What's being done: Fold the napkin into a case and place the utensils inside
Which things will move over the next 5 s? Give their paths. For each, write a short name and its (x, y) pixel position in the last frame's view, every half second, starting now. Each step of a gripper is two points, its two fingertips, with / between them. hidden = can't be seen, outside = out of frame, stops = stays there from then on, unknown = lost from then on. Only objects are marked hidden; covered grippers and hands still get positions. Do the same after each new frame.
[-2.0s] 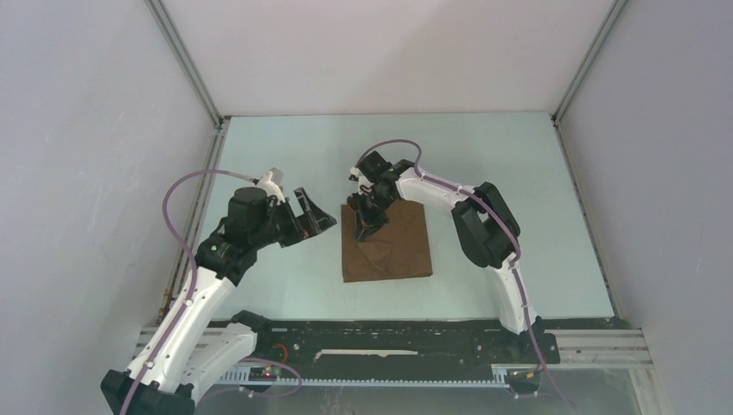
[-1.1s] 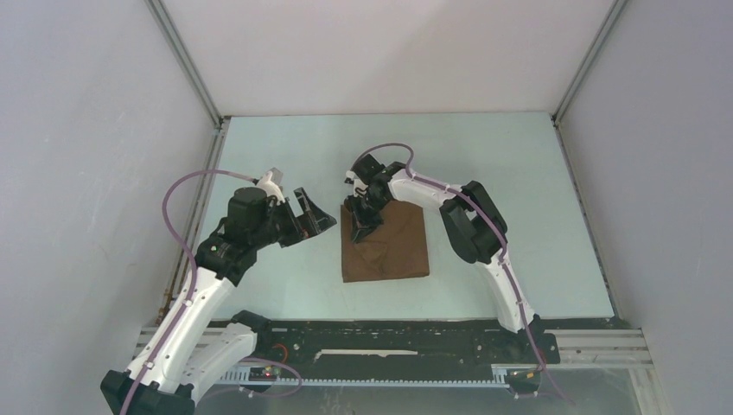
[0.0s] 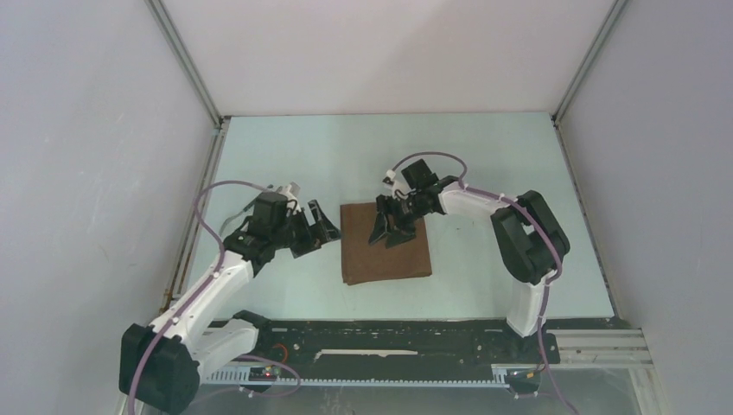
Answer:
robot's left gripper: (321, 245)/(341, 235) (336, 267)/(350, 262) (347, 267)/(354, 265) (343, 266)/(352, 263) (344, 265)/(352, 263) (346, 267)/(354, 264) (350, 266)/(350, 266) (345, 266)/(345, 266) (339, 264)/(339, 264) (334, 265)/(334, 265) (332, 263)/(332, 263)
robot's right gripper: (370, 242)/(384, 245) (393, 258)/(408, 258) (399, 263)/(414, 262) (402, 264)/(416, 264) (402, 264)/(416, 263) (402, 263)/(415, 263) (402, 263)/(415, 263) (402, 263)/(415, 263) (401, 265)/(414, 265) (390, 267)/(405, 267) (383, 273)/(397, 276)

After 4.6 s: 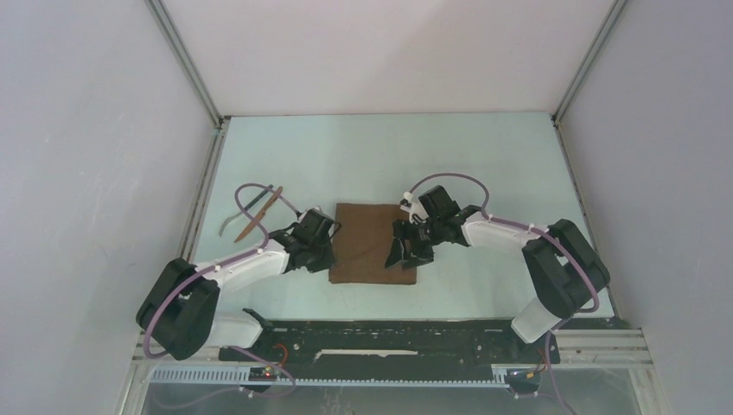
robot's left gripper: (333, 264)/(333, 264) (333, 262)/(333, 262) (332, 262)/(332, 262) (328, 257)/(331, 256) (332, 262)/(339, 259) (334, 271)/(340, 269) (340, 231)/(357, 224) (340, 213)/(354, 200) (340, 203)/(355, 190) (348, 204)/(362, 190) (340, 201)/(354, 187)
robot's right gripper: (386, 267)/(401, 268) (384, 274)/(398, 277) (388, 272)/(402, 276) (390, 275)/(405, 279) (391, 278)/(405, 281) (390, 278)/(405, 281) (395, 218)/(409, 227) (395, 201)/(406, 215) (399, 197)/(409, 211) (398, 190)/(408, 204) (404, 193)/(420, 205)

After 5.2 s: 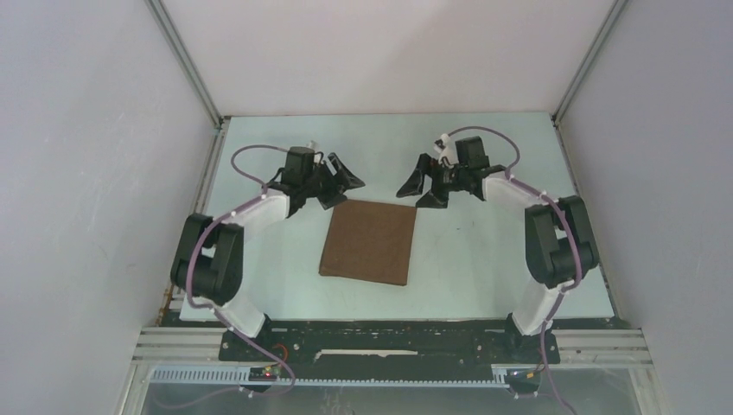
brown napkin: (369, 242) (369, 242) (369, 241) (370, 241) (370, 241) (366, 243) (365, 243) (371, 240) (380, 233) (385, 228) (386, 230)
robot's left gripper: (348, 198)/(363, 185) (338, 246)/(355, 234) (329, 244)/(348, 235) (335, 257)/(355, 248) (328, 262)/(348, 252) (321, 264)/(342, 254) (314, 244)/(335, 234) (311, 246)/(332, 237) (318, 223)/(340, 212) (321, 210)/(341, 203) (327, 220)/(334, 217)
robot's right gripper: (398, 196)/(414, 205) (386, 246)/(400, 256) (390, 223)/(403, 232) (393, 217)/(407, 228) (382, 270)/(397, 277) (396, 279)/(415, 283) (399, 284)/(410, 290) (400, 284)/(400, 284) (438, 219)/(450, 225) (426, 232)/(443, 238) (418, 250)/(434, 257)

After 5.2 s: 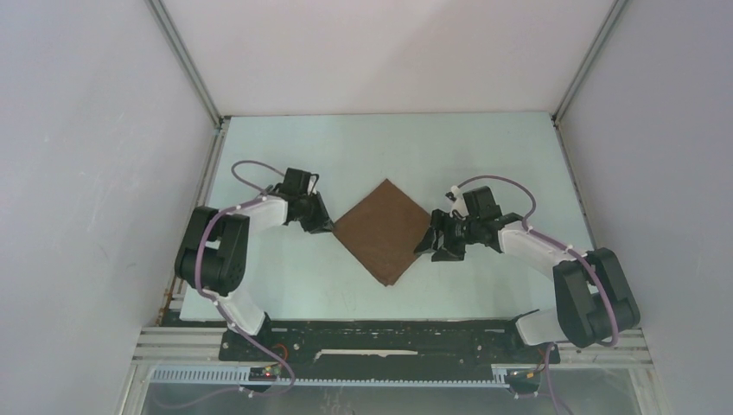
brown napkin: (387, 232) (402, 245) (408, 254) (408, 258) stops
robot's left gripper: (332, 229)/(334, 228) (357, 266)/(358, 265) (373, 287)/(373, 286) (353, 300)/(368, 289) (364, 293)/(372, 290) (368, 297)/(374, 295) (371, 300)/(375, 298) (370, 298)/(370, 298) (362, 306)/(368, 304) (366, 273)/(372, 271) (365, 290)/(368, 289)
robot's right gripper: (415, 252)/(430, 258) (421, 259)/(437, 265) (449, 273)/(462, 283) (446, 273)/(462, 284) (447, 273)/(462, 283) (447, 273)/(462, 283) (447, 273)/(462, 283) (447, 273)/(462, 283) (446, 272)/(462, 281) (421, 261)/(440, 270) (360, 218)/(372, 228)

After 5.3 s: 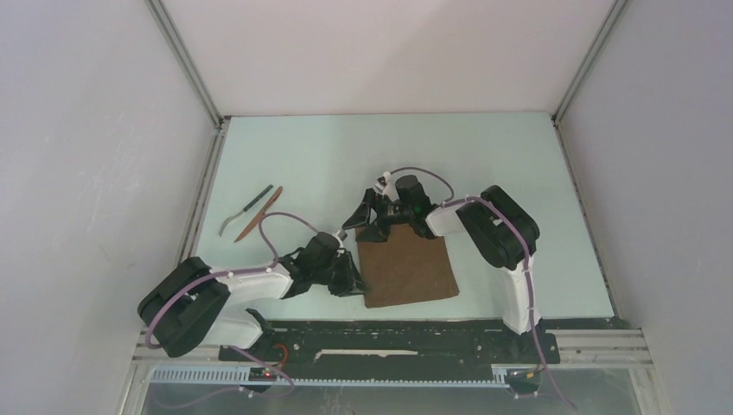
robot's left gripper: (366, 291)/(369, 290) (368, 291)/(371, 290) (371, 281)/(379, 278) (370, 289)/(379, 287) (363, 275)/(378, 273) (358, 275)/(373, 273) (356, 275)/(372, 273) (356, 275)/(372, 273) (356, 275)/(372, 273) (353, 272)/(369, 270) (346, 273)/(362, 270)
robot's right gripper: (344, 225)/(356, 236) (340, 212)/(351, 223) (382, 198)/(400, 204) (449, 275)/(464, 283) (443, 283)/(458, 289) (441, 284)/(454, 290) (442, 286)/(451, 289) (442, 284)/(450, 288) (443, 290)/(448, 293) (444, 287)/(444, 287) (397, 255)/(397, 255)

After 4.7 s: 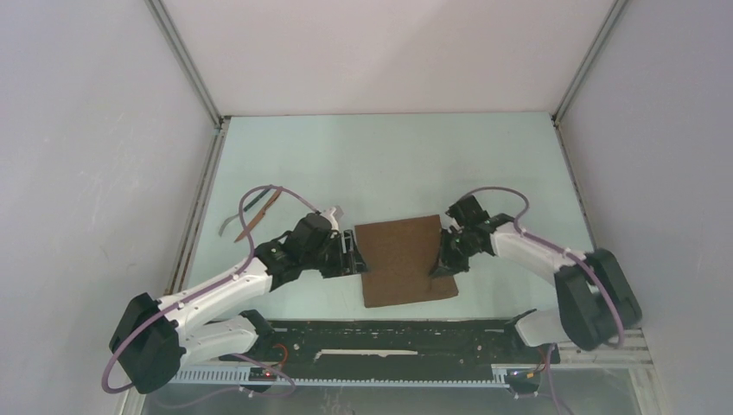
robot's left gripper: (352, 271)/(368, 268) (343, 275)/(359, 271) (334, 272)/(351, 267) (331, 271)/(348, 265) (330, 273)/(348, 266) (339, 268)/(355, 262) (371, 236)/(382, 231) (368, 246)/(377, 242) (364, 248)/(376, 243) (371, 224)/(384, 218) (361, 231)/(373, 225)
robot's right gripper: (431, 276)/(431, 276) (382, 245)/(382, 245) (368, 235)/(368, 235) (363, 229)/(363, 229) (362, 228)/(362, 228) (358, 219)/(370, 222) (407, 208)/(419, 216) (409, 206)/(420, 214) (405, 208)/(416, 217) (399, 212)/(410, 220) (412, 202)/(425, 212)

